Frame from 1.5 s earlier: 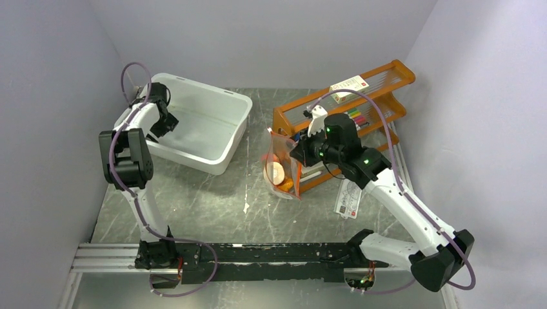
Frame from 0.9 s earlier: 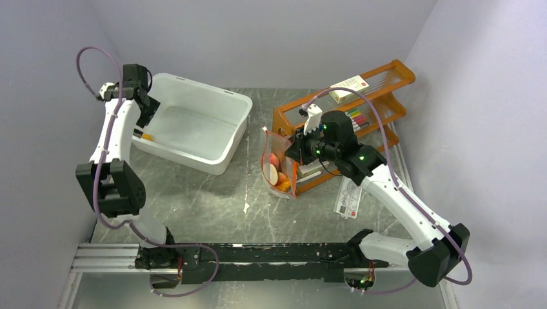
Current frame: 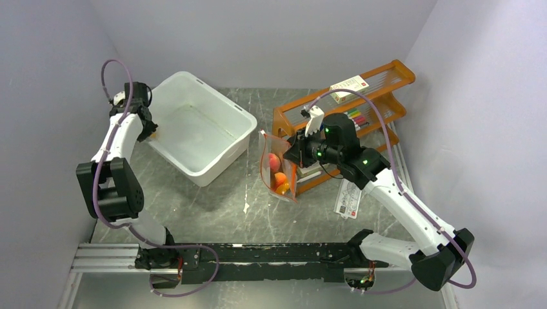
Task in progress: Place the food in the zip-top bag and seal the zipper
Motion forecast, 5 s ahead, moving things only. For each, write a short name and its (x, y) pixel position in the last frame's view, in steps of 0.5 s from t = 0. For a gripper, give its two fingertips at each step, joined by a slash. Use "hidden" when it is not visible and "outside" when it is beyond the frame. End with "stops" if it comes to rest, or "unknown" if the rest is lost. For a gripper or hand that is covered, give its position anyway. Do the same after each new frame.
white plastic bin: (199, 127) (195, 127) (190, 127) (186, 126) stops
yellow-orange fruit: (154, 135) (153, 132) (152, 130) (151, 127) (152, 126) (153, 125) (154, 124) (155, 123) (154, 128) (155, 129) (154, 124)
robot's left gripper: (142, 139)/(145, 137) (128, 125)/(139, 119) (127, 108)/(148, 99) (143, 120)/(163, 115) (142, 127)/(163, 124) (141, 124)/(161, 121) (147, 120)/(163, 119) (151, 114)/(171, 112) (142, 118)/(161, 116) (143, 129)/(162, 127) (147, 127)/(161, 125)

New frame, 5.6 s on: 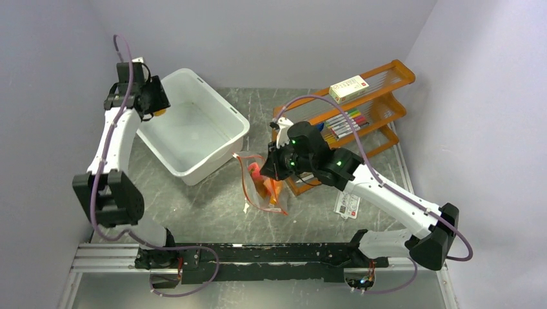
clear zip-top bag with red zipper: (263, 184) (256, 178) (254, 185) (249, 184) (245, 183) (244, 183) (244, 184) (250, 184) (244, 197) (231, 209) (226, 201)
yellow-orange fruit: (158, 109) (184, 124) (207, 155) (216, 163) (223, 169) (231, 176) (250, 209) (256, 204) (250, 218) (237, 234) (233, 222)
pink-red peach: (256, 172) (253, 178) (257, 188) (253, 186) (249, 185) (249, 185) (251, 185) (249, 176) (244, 188) (241, 207) (243, 203)
orange peach: (268, 188) (257, 196) (265, 205) (261, 204) (257, 202) (258, 202) (259, 203) (262, 194) (257, 207) (248, 226) (245, 215)
brown halved fruit with pale inside: (261, 189) (250, 191) (250, 196) (246, 195) (243, 193) (242, 193) (243, 193) (248, 191) (241, 203) (229, 215) (227, 203)
small orange food piece: (273, 198) (261, 204) (258, 212) (252, 210) (247, 208) (247, 208) hidden hidden hidden hidden hidden
robot's left gripper: (152, 108)/(167, 104) (180, 123)/(192, 122) (208, 151)/(214, 153) (218, 164)/(220, 166) (227, 167)/(228, 168) (227, 164)/(231, 166) (228, 167)/(233, 168) (216, 161)/(225, 176) (209, 156)/(221, 174) (207, 164)/(220, 174) (204, 173)/(217, 181)
robot's right gripper: (260, 172)/(261, 172) (261, 166)/(261, 166) (253, 172)/(254, 173) (244, 170)/(244, 170) (243, 171)/(244, 171) (243, 172)/(244, 172) (244, 172)/(245, 172) (254, 173)/(255, 173) (252, 171)/(253, 171) (230, 192)/(231, 192) (231, 184)/(231, 185)

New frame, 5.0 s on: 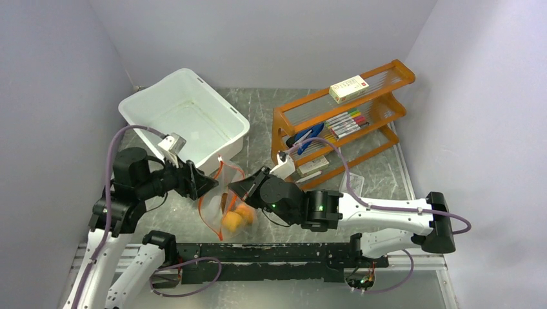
clear zip-top bag with red zipper: (226, 201) (224, 200) (223, 199) (226, 199) (230, 201) (233, 202) (233, 204) (233, 205) (233, 206) (238, 202) (243, 199)
yellow-orange fruit: (232, 222) (225, 221) (218, 219) (218, 217) (219, 217) (219, 214) (218, 209) (218, 209) (219, 209) (224, 206) (231, 201)
pink-red peach: (243, 203) (240, 203) (241, 200) (244, 199) (246, 199) (251, 203) (256, 210) (256, 210) (257, 211) (263, 215) (268, 217)
orange peach: (244, 215) (238, 217) (232, 219) (231, 219) (232, 219) (233, 218) (233, 218) (233, 218) (233, 218) (238, 218) (245, 217)
brown halved fruit with pale inside: (227, 203) (225, 202) (224, 200) (226, 198) (229, 199) (234, 199) (239, 201) (239, 201) (240, 201) (248, 203) (255, 202)
small orange food piece: hidden hidden hidden (225, 221) (226, 221) (227, 219) (227, 217) (227, 217) (227, 217) (232, 215) (236, 212)
robot's left gripper: (204, 173)/(217, 181) (216, 179)/(218, 180) (224, 174)/(225, 175) (229, 175)/(229, 176) (236, 179)/(236, 181) (243, 181)/(242, 182) (243, 181)/(242, 183) (242, 186)/(242, 188) (242, 187)/(242, 189) (243, 169)/(242, 186) (253, 159)/(250, 182)
robot's right gripper: (231, 184)/(231, 185) (232, 187)/(233, 187) (238, 187)/(245, 186) (259, 185)/(272, 171) (259, 175)/(271, 154) (271, 178)/(273, 161) (268, 183)/(267, 166) (268, 191)/(268, 182) (268, 190)/(268, 181) (272, 181)/(272, 180) (269, 186)/(269, 184)

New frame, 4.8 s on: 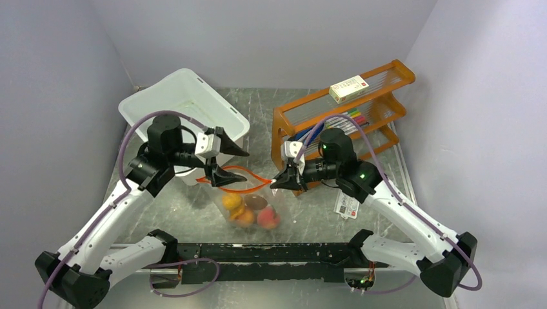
robot's left gripper: (249, 156)/(247, 179) (266, 171)/(261, 192) (266, 181)/(266, 183) (265, 181)/(265, 183) (266, 166)/(265, 186) (270, 169)/(270, 189) (273, 173)/(273, 186) (271, 180)/(271, 185) (269, 182)/(269, 184) stops
robot's right gripper: (270, 185)/(270, 183) (267, 180)/(267, 178) (276, 195)/(277, 182) (272, 181)/(273, 180) (271, 182)/(271, 181) (267, 185)/(267, 184) stops

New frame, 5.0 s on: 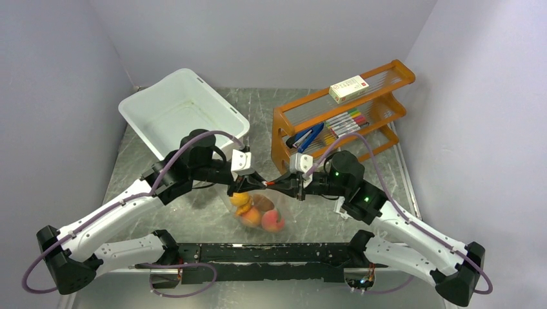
clear zip-top bag with red zipper: (250, 204) (255, 203) (255, 205) (253, 206) (250, 207) (250, 207) (260, 204) (270, 202) (270, 201) (260, 198) (250, 171)
yellow-orange fruit: (240, 198) (244, 203) (240, 207) (239, 207) (237, 206) (237, 206) (246, 202) (257, 200) (257, 199) (245, 196) (231, 174)
pink-red peach: (273, 221) (282, 218) (281, 215) (278, 215) (275, 215) (274, 217) (284, 210) (294, 208) (292, 209) (278, 208) (264, 183)
orange peach: (251, 217) (260, 218) (257, 219) (254, 219) (251, 218) (250, 218) (259, 214) (270, 212) (267, 212) (254, 210) (240, 187)
brown halved fruit with pale inside: (262, 204) (267, 203) (264, 204) (262, 204) (259, 203) (259, 204) (269, 199) (278, 197) (277, 197) (265, 194) (250, 171)
small orange food piece: (244, 208) (251, 212) (248, 216) (245, 216) (243, 215) (243, 215) (252, 212) (263, 211) (261, 210) (248, 207) (234, 185)
robot's left gripper: (266, 184)/(266, 187) (262, 183)/(262, 186) (252, 186)/(252, 189) (249, 188)/(250, 191) (252, 189)/(252, 191) (253, 189)/(253, 192) (247, 188)/(248, 191) (235, 188)/(236, 191) (229, 188)/(230, 191) (221, 177)/(221, 180) (206, 157)/(207, 160)
robot's right gripper: (267, 186)/(267, 184) (273, 182)/(273, 181) (279, 184)/(279, 182) (277, 193)/(280, 180) (267, 194)/(270, 175) (260, 190)/(260, 189) (276, 186)/(277, 185) (293, 178)/(293, 177) (299, 180)/(299, 179) (289, 178)/(289, 177) (270, 147)/(270, 146)

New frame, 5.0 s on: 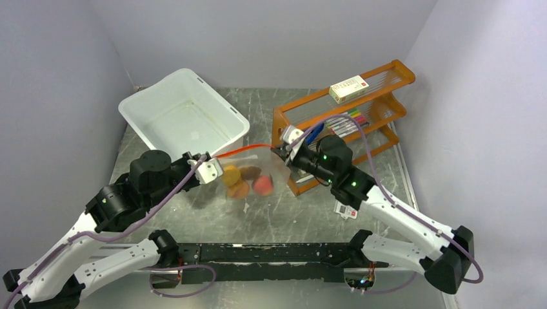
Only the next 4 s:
clear zip-top bag with red zipper: (250, 173) (248, 190) (247, 215) (252, 219) (255, 209) (254, 204) stops
yellow-orange fruit: (231, 175) (230, 195) (229, 222) (238, 221) (241, 207) (237, 202) (237, 198) stops
pink-red peach: (263, 184) (262, 205) (259, 234) (264, 242) (268, 232) (268, 225) (268, 220) stops
orange peach: (239, 189) (238, 208) (235, 237) (240, 244) (245, 235) (245, 228) (247, 224) stops
brown halved fruit with pale inside: (250, 172) (249, 191) (248, 218) (254, 226) (257, 218) (255, 211) stops
small orange food piece: (234, 186) (231, 206) (227, 234) (233, 235) (237, 224) (234, 220) (231, 217) stops
robot's left gripper: (206, 158)/(208, 160) (215, 182)/(216, 184) (216, 198)/(216, 201) (223, 197)/(223, 199) (216, 179)/(217, 181) (209, 165)/(216, 178) (198, 139)/(223, 159) (186, 146)/(213, 153) (188, 150)/(214, 156)
robot's right gripper: (270, 148)/(271, 147) (270, 174)/(271, 170) (275, 195)/(275, 194) (270, 192)/(270, 191) (264, 177)/(264, 176) (260, 173)/(271, 151) (284, 150)/(308, 134) (314, 141)/(341, 142) (318, 142)/(345, 147)

